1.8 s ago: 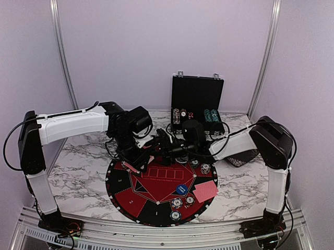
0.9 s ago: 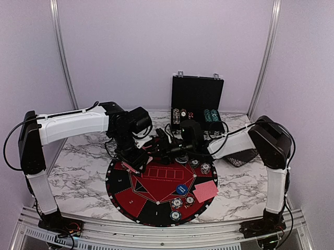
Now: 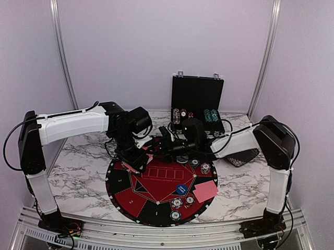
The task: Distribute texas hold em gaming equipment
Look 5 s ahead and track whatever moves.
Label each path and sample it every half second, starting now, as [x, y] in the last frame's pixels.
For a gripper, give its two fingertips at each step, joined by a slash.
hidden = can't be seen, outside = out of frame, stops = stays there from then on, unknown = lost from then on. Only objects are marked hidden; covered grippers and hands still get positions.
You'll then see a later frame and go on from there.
deck of red-backed cards: [137, 161] [137, 161] [137, 161] [137, 161] [136, 163] [133, 164] [129, 164] [124, 164] stops
red-backed playing card: [140, 158] [142, 157] [142, 157] [142, 157] [142, 156] [145, 152] [147, 149] [150, 143] [149, 141] [147, 140] [146, 138]
red-backed playing card: hidden hidden hidden hidden hidden [133, 162] [129, 162] [125, 162] stops
left gripper: [145, 165]/[142, 171] [145, 165]/[142, 171] [145, 165]/[142, 171] [145, 165]/[142, 171] [143, 166]/[140, 174] [140, 168]/[137, 175] [135, 167]/[132, 174] [130, 166]/[128, 173] stops
right gripper: [148, 150]/[149, 153] [149, 147]/[153, 154] [149, 148]/[152, 152] [150, 149]/[150, 151] [151, 149]/[151, 150] [153, 145]/[154, 147] [156, 142]/[157, 143] [159, 137]/[160, 139] [157, 136]/[158, 137] [155, 134]/[156, 136] [153, 133]/[154, 135]

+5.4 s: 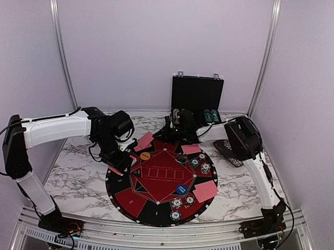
deck of red-backed cards: [123, 164] [123, 164] [123, 164] [123, 163] [125, 162] [129, 161] stops
red-backed playing card: [123, 162] [123, 162] [123, 162] [124, 161] [126, 161] [130, 160] stops
left gripper: [128, 166]/[126, 173] [128, 166]/[126, 173] [128, 166]/[126, 173] [129, 166]/[127, 172] [132, 165]/[129, 172] [136, 165]/[133, 171] stops
right gripper: [152, 135]/[153, 136] [150, 138]/[150, 140] [149, 138]/[151, 142] [151, 134]/[154, 138] [152, 134]/[156, 139] [150, 142]/[155, 150] [145, 143]/[150, 152] [143, 145]/[147, 154] [139, 150]/[144, 158] [138, 153]/[141, 159] [138, 154]/[140, 158]

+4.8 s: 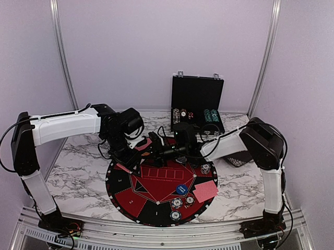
red-backed playing card: [132, 160] [132, 160] [133, 159] [135, 157] [137, 156] [138, 156] [139, 154] [142, 153] [150, 149] [165, 144] [188, 140]
right gripper: [137, 154]/[140, 159] [139, 155]/[140, 157] [140, 154]/[141, 156] [142, 152]/[142, 154] [143, 151]/[143, 153] [143, 150]/[144, 152] [146, 149]/[146, 151] [150, 146]/[150, 148] [159, 143]/[160, 144] [175, 139]/[175, 140] [197, 136]/[197, 138]

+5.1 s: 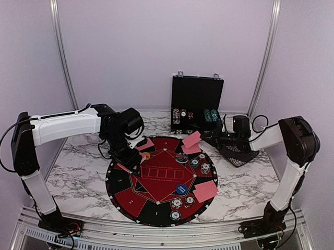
red-backed playing card: [192, 140] [194, 144] [194, 147] [192, 147] [192, 147] [192, 147] [192, 147] [192, 147] [192, 147] hidden hidden
right gripper: [200, 136]/[200, 137] [201, 140]/[202, 142] [202, 143]/[203, 145] [201, 144]/[203, 148] [195, 139]/[198, 144] [184, 132]/[190, 138] [161, 140]/[168, 148] [147, 148]/[152, 156] [142, 150]/[146, 157] [140, 152]/[143, 157] [138, 154]/[140, 158]

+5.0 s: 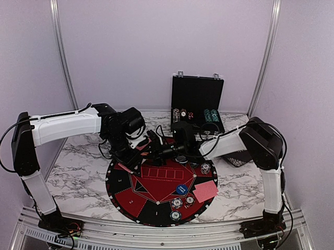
deck of red-backed cards: [133, 161] [133, 161] [133, 161] [133, 161] [133, 161] [133, 161] [133, 161] [133, 162] [130, 164] [126, 164] [125, 164]
red-backed playing card with black pips: [134, 159] [135, 159] [136, 158] [137, 157] [140, 155] [141, 154] [142, 153] [147, 150] [157, 147] [170, 148] [170, 159]
left gripper: [140, 164]/[137, 171] [139, 165]/[137, 172] [139, 165]/[137, 172] [139, 165]/[137, 172] [139, 165]/[137, 172] [139, 165]/[137, 172] [139, 165]/[137, 172] [139, 165]/[136, 173] [136, 167]/[134, 174] [132, 168]/[130, 174] [131, 166]/[128, 173]
right gripper: [138, 154]/[140, 158] [140, 153]/[141, 155] [141, 153]/[142, 155] [142, 151]/[143, 153] [144, 149]/[145, 151] [147, 149]/[147, 151] [149, 148]/[150, 151] [156, 145]/[157, 146] [166, 142]/[166, 143] [176, 144]/[177, 145] [172, 158]/[173, 160]

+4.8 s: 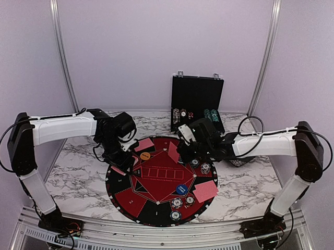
red-backed playing card with black pips: [174, 153] [164, 169] [158, 173] stops
right gripper: [177, 149]/[178, 151] [165, 172]/[166, 173] [159, 176]/[160, 177] [158, 170]/[161, 174] [161, 167]/[166, 172] [167, 166]/[171, 174] [167, 165]/[171, 174] [165, 166]/[169, 174] [154, 163]/[160, 169] [146, 168]/[150, 174] [145, 169]/[150, 175]

